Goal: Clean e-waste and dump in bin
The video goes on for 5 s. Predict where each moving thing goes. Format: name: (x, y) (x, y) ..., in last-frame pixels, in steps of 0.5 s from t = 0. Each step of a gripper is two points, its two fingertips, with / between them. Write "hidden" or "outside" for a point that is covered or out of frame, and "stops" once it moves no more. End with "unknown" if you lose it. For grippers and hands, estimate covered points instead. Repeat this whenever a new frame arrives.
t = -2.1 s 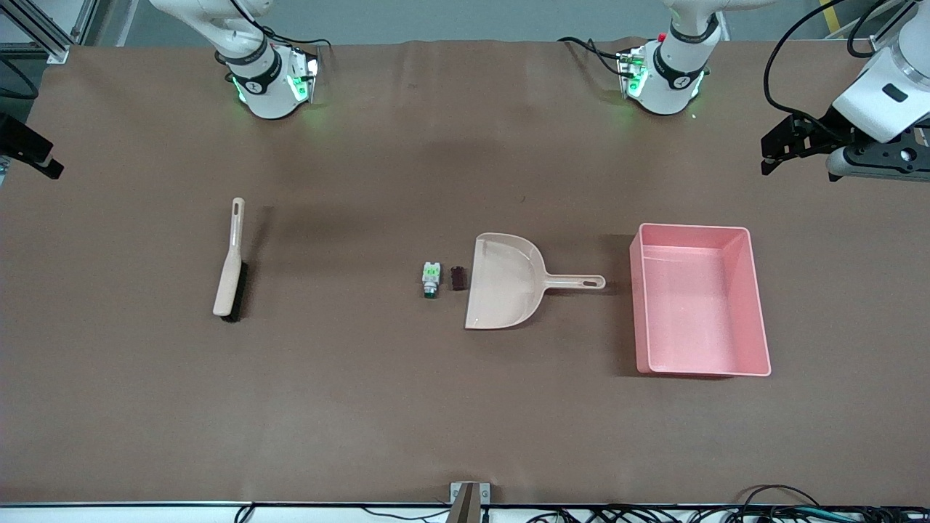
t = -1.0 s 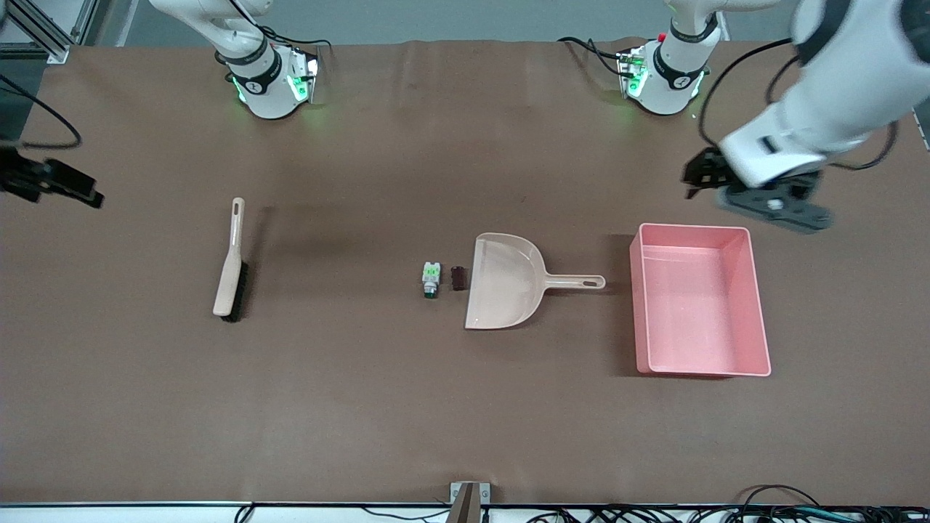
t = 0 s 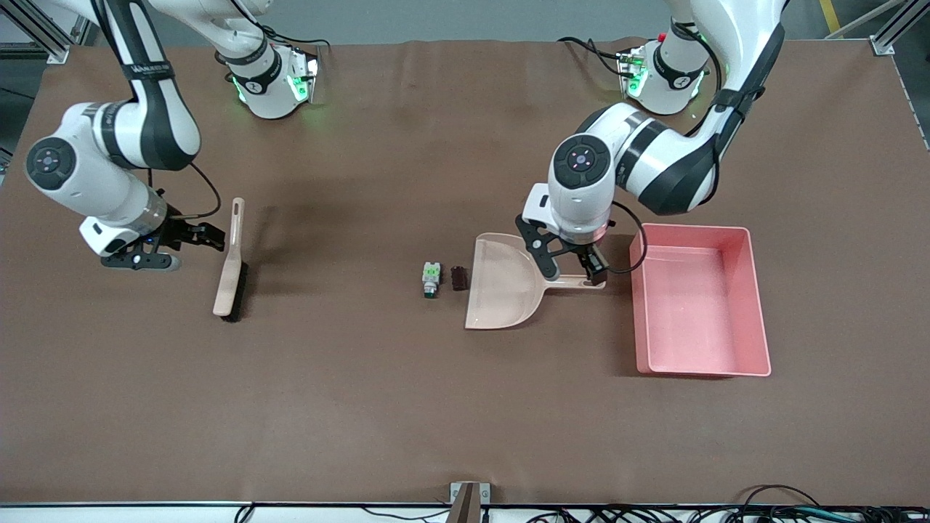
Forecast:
beige hand brush: (231, 266) (231, 266) (231, 266) (237, 265) (266, 260) (334, 251) (381, 250) (407, 254) (426, 255) (447, 253) (458, 250)
green and white push-button switch: (430, 279) (430, 279) (430, 279) (430, 279) (430, 279) (430, 279) (430, 279) (431, 280) (441, 281) (459, 283) (470, 282)
dark brown capacitor: (458, 278) (458, 278) (458, 278) (458, 278) (458, 278) (458, 278) (458, 278) (458, 278) (461, 277) (480, 279) (503, 283)
robot's left gripper: (569, 241)/(590, 277) (576, 254)/(580, 289) (567, 263)/(566, 296) (560, 261)/(559, 293) (562, 266)/(561, 296) (555, 272)/(555, 296) (555, 278)/(554, 292) (551, 277)/(550, 290) (548, 273)/(548, 286) (540, 271)/(541, 284) (534, 276)/(534, 280)
robot's right gripper: (179, 247)/(220, 247) (200, 261)/(238, 261) (217, 265)/(250, 265) (228, 266)/(244, 266) (246, 264)/(263, 263) (327, 251)/(343, 251) (374, 251)/(390, 251) (397, 255)/(413, 256) (422, 253)/(438, 254) (439, 254)/(455, 254) (452, 251)/(468, 251)

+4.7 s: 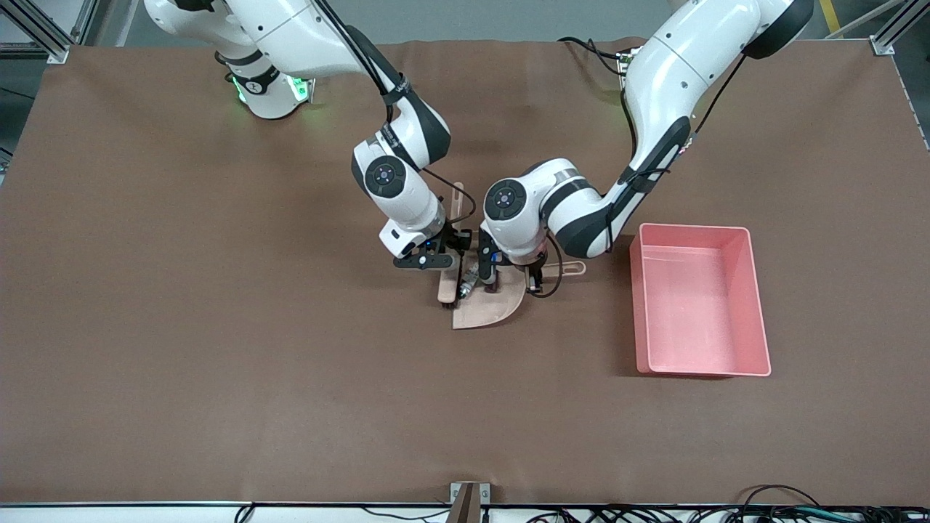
beige hand brush: (453, 251) (460, 250) (450, 249) (402, 260) (325, 282) (268, 281) (238, 274) stops
beige dustpan: (501, 278) (499, 278) (498, 279) (496, 283) (494, 286) (491, 289) (483, 292) (467, 294) (454, 294) (449, 301) (491, 324)
green and white push-button switch: (466, 283) (472, 282) (471, 282) (471, 286) (469, 288) (464, 291) (455, 294) (440, 296) (427, 296) (422, 305) (465, 328)
dark brown capacitor: (491, 282) (508, 283) (509, 285) (495, 290) (496, 293) (498, 296) (494, 299) (480, 299) (468, 299) (465, 305) (511, 324)
robot's left gripper: (537, 272)/(538, 284) (535, 278)/(535, 282) (535, 281)/(535, 284) (531, 291)/(532, 295) (528, 296)/(529, 299) (518, 293)/(518, 296) (509, 301)/(509, 305) (489, 300)/(489, 303) (479, 298)/(479, 301) (476, 303)/(477, 307) (518, 321)/(519, 325)
robot's right gripper: (445, 252)/(461, 252) (453, 252)/(469, 251) (443, 250)/(460, 249) (398, 261)/(416, 261) (318, 282)/(335, 282) (238, 290)/(255, 290) (231, 273)/(247, 274) (226, 272)/(249, 273) (203, 272)/(241, 273) (139, 226)/(186, 224) (84, 196)/(140, 194)

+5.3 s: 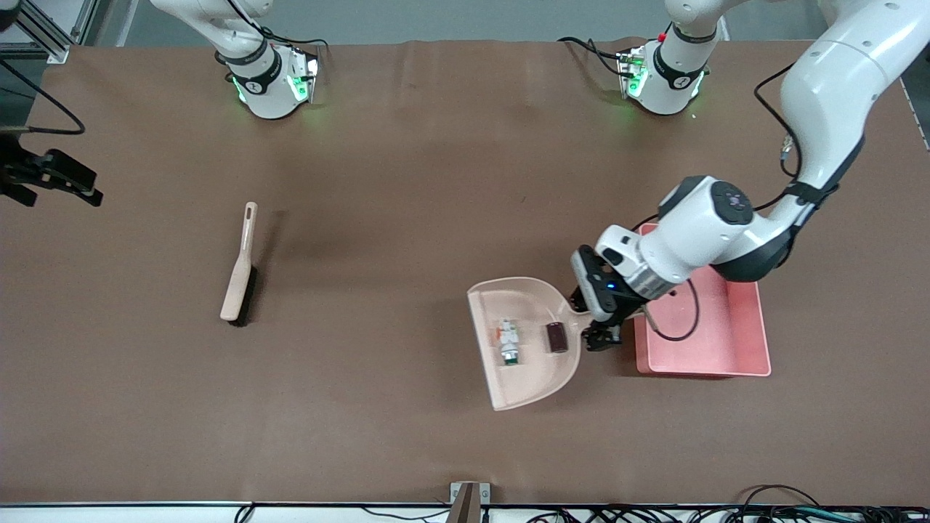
beige dustpan: (535, 338) (620, 335) (682, 321) (743, 307) (774, 302) (784, 305) (756, 311) (624, 324) (529, 307) (508, 302) (504, 301)
green and white push-button switch: (509, 343) (594, 336) (649, 320) (705, 305) (710, 303) (678, 313) (654, 320) hidden (654, 320) stops
dark brown capacitor: (557, 337) (643, 334) (684, 321) (725, 308) (723, 312) (688, 329) (663, 341) hidden (658, 350) stops
robot's left gripper: (568, 334)/(570, 338) (660, 332)/(662, 337) (739, 328)/(741, 332) (799, 313)/(801, 317) (823, 291)/(824, 295) (835, 299)/(836, 303) (819, 316)/(821, 320) (654, 326)/(654, 331) (556, 311)/(556, 315) (534, 305)/(533, 309) (533, 303)/(533, 307)
robot's right gripper: (39, 202)/(99, 201) (25, 198)/(87, 198) (17, 198)/(81, 199) (30, 193)/(92, 193) (26, 182)/(87, 186) stops

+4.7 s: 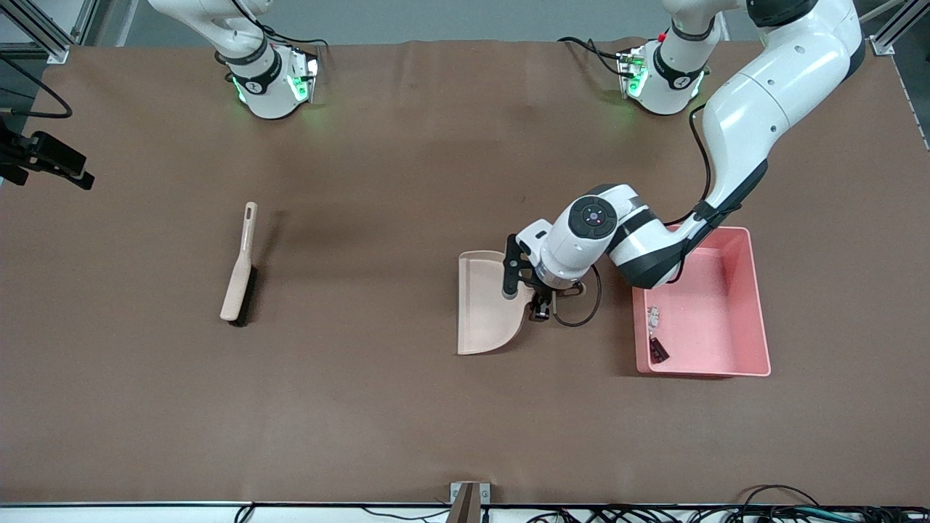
robot's left gripper: (531, 303)/(530, 307) (532, 300)/(532, 304) (526, 297)/(526, 301) (531, 294)/(532, 315) (562, 310)/(578, 350) (638, 307)/(678, 343) (690, 300)/(742, 326) (686, 284)/(742, 306) (689, 260)/(750, 271) (742, 229)/(806, 234) (751, 185)/(813, 189)

